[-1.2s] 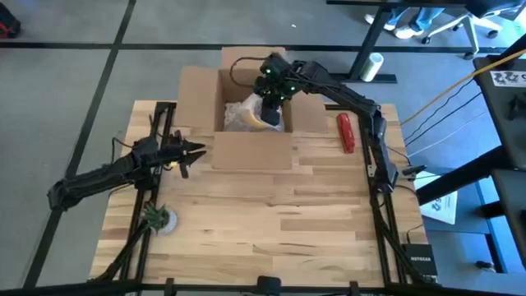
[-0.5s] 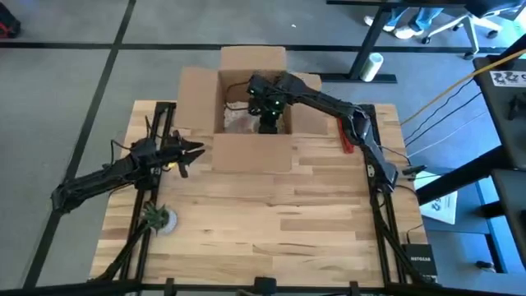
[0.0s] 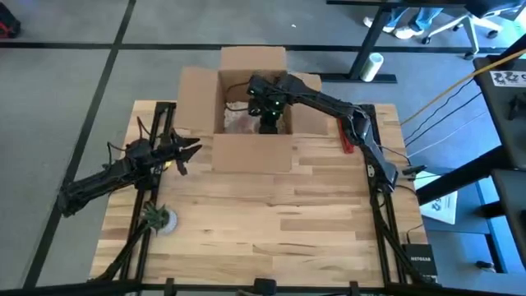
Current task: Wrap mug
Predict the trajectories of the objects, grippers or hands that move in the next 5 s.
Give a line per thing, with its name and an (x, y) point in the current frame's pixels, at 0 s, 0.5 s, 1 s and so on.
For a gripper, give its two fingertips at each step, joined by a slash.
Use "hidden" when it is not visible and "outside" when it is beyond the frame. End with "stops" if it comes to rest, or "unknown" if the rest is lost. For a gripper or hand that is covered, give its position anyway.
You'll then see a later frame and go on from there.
right gripper: (258, 124)/(260, 118) (258, 124)/(260, 116) (259, 120)/(260, 111) (262, 110)/(263, 104) (280, 110)/(281, 107) (300, 120)/(301, 117) (314, 138)/(315, 136) (319, 154)/(319, 152) (317, 160)/(317, 158) (317, 162)/(318, 161) (320, 159)/(321, 158)

